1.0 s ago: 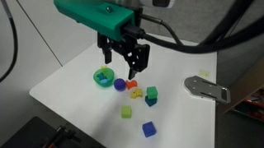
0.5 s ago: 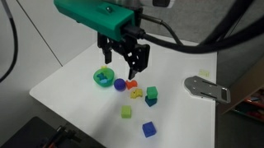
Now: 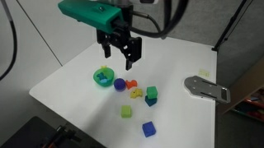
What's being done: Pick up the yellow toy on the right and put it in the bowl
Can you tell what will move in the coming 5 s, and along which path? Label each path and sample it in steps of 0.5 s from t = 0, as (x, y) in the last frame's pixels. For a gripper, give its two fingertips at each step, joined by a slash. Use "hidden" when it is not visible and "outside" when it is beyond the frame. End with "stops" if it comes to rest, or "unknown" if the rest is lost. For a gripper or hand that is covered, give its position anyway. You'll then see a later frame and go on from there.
yellow toy animal: (137, 93) (137, 93) (137, 93) (137, 93) (137, 93) (137, 93) (137, 93) (137, 93) (137, 94) (138, 90) (137, 80)
gripper: (128, 70)/(109, 59) (127, 65)/(112, 56) (133, 76)/(122, 66) (136, 85)/(126, 77) (138, 90)/(128, 81) (139, 92)/(130, 83) (139, 96)/(131, 88) (140, 98)/(132, 91) (139, 96)/(134, 92) (140, 94)/(136, 91) (140, 81)/(135, 77)

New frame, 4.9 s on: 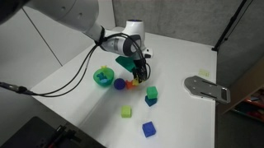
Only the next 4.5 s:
yellow toy animal: (138, 81) (127, 71) (110, 71) (106, 75) (103, 78) stops
gripper: (140, 83)/(136, 79) (129, 71)/(124, 69) (113, 72)/(108, 70) (105, 73)/(101, 72) (105, 76)/(98, 74) (108, 75)/(99, 73) (119, 73)/(110, 69) (129, 71)/(118, 66) (130, 69)/(116, 63) (127, 53)/(109, 46)

